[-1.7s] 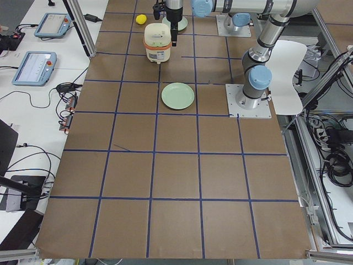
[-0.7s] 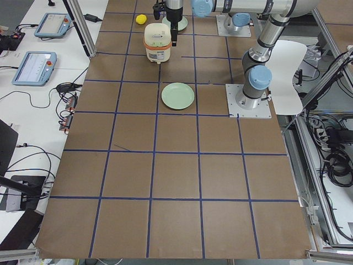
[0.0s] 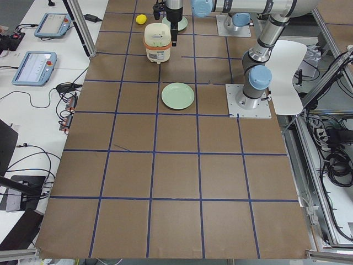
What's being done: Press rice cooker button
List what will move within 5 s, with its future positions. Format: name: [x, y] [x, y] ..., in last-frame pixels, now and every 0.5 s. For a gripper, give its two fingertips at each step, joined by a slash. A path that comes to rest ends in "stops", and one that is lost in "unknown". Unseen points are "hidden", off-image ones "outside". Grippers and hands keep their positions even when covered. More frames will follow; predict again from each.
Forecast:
robot's right gripper: outside outside outside outside outside outside outside [158, 3]/[158, 3] [158, 11]/[158, 11] [157, 15]/[157, 15] [156, 17]/[156, 17]

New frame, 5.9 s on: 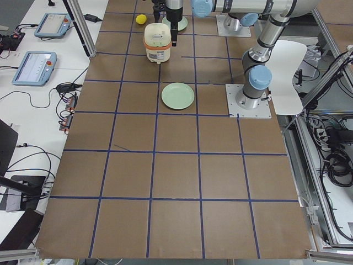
robot's right gripper: [157, 22]/[157, 22] [158, 23]/[158, 23] [158, 25]/[158, 25] [157, 25]/[157, 25] [157, 21]/[157, 21] [156, 8]/[156, 8] outside outside outside outside outside

